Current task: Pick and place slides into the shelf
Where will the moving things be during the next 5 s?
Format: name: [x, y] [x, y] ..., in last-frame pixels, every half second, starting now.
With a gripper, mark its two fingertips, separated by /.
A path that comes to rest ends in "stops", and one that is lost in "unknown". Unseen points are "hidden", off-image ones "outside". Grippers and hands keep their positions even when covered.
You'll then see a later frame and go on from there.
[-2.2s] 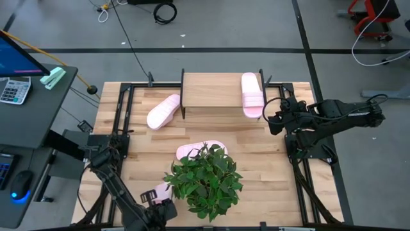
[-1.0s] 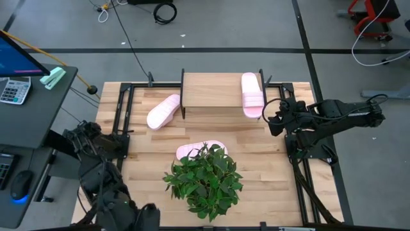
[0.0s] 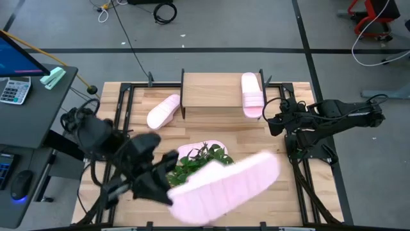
pink slide sandal: [222, 188] [214, 116] [206, 43] [214, 36] [227, 45] [230, 57] [228, 70] [227, 81] [226, 85] [227, 88] [227, 89]
robot's left gripper: [177, 196]/[174, 198] [211, 131]/[210, 134] [207, 63]/[208, 65] [224, 68]/[225, 70] [224, 64]/[225, 65] [224, 75]/[225, 76] [222, 88]/[223, 89] [221, 98]/[221, 99] [219, 101]/[219, 102] [219, 102]/[220, 103] [221, 104]/[222, 106]

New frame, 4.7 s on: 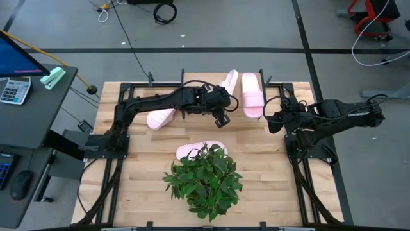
pink slide sandal: [227, 89] [226, 88] [225, 88] [225, 87] [223, 84] [221, 83] [219, 82] [219, 85] [221, 85] [224, 84] [227, 87]

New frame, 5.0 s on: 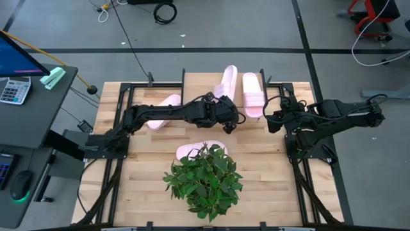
pink slide sandal: [227, 87] [228, 89] [229, 92] stops
robot's left gripper: [225, 108]/[226, 109] [226, 108]/[228, 111] [229, 104]/[234, 110] [225, 107]/[228, 113] [218, 105]/[220, 111] [210, 94]/[211, 98] [210, 101]/[212, 105] [217, 109]/[218, 113] [220, 110]/[222, 116] [218, 112]/[221, 118] [206, 103]/[209, 110]

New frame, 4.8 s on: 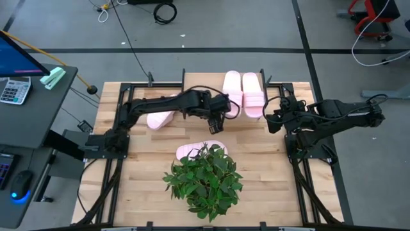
robot's left gripper: [215, 109]/[217, 116] [188, 90]/[192, 97] [169, 82]/[174, 88] [171, 87]/[176, 93] [177, 105]/[181, 111] [161, 123]/[165, 128] [157, 120]/[161, 124] [154, 118]/[158, 122] stops
robot's right gripper: [266, 115]/[274, 111] [266, 121]/[273, 116] [262, 141]/[267, 134] [256, 159]/[258, 151] [256, 159]/[258, 151] [253, 163]/[253, 153] [246, 167]/[244, 156] [238, 159]/[237, 147] [232, 159]/[228, 147] [225, 159]/[221, 148] [219, 156]/[216, 145]

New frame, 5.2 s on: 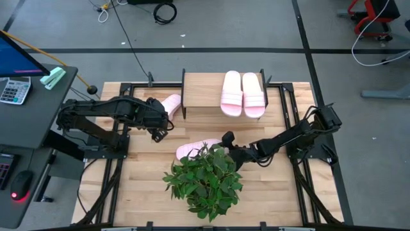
pink slide sandal: [201, 150] [204, 148] [212, 144] [231, 145] [252, 143] [253, 119] [239, 102] [229, 104] [221, 99] [217, 94] [213, 92]
robot's left gripper: [154, 119]/[158, 123] [154, 119]/[157, 123] [154, 119]/[157, 123] [154, 119]/[157, 122] [155, 119]/[158, 122] [156, 119]/[159, 122] [163, 111]/[165, 115] [173, 97]/[176, 102] [179, 93]/[183, 102] [189, 93]/[192, 102] [192, 90]/[196, 100]
robot's right gripper: [219, 154]/[216, 145] [217, 146]/[217, 145] [226, 138]/[225, 136] [248, 137]/[248, 135] [271, 145]/[271, 143] [277, 113]/[277, 111] [259, 98]/[260, 96] [247, 99]/[247, 97] [240, 91]/[241, 89] [240, 87]/[240, 84] [233, 87]/[233, 85]

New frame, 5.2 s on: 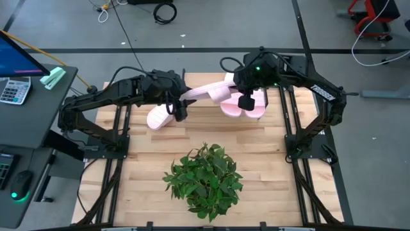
pink slide sandal: [211, 92] [210, 92] [212, 93] [211, 93] [209, 87] [207, 76] [208, 75] [208, 73] [210, 75] stops
robot's left gripper: [193, 90]/[197, 100] [194, 92]/[197, 101] [190, 97]/[191, 104] [189, 96]/[190, 100] [187, 92]/[189, 95] [187, 87]/[189, 89] [198, 94]/[200, 94] [200, 91]/[202, 89] [206, 90]/[208, 89] [209, 95]/[211, 93] [209, 95]/[211, 94]
robot's right gripper: [231, 87]/[231, 85] [230, 87]/[230, 85] [232, 88]/[232, 86] [232, 88]/[232, 84] [237, 82]/[240, 70] [253, 70]/[259, 57] [273, 75]/[280, 62] [277, 78]/[284, 65] [275, 82]/[281, 69] stops

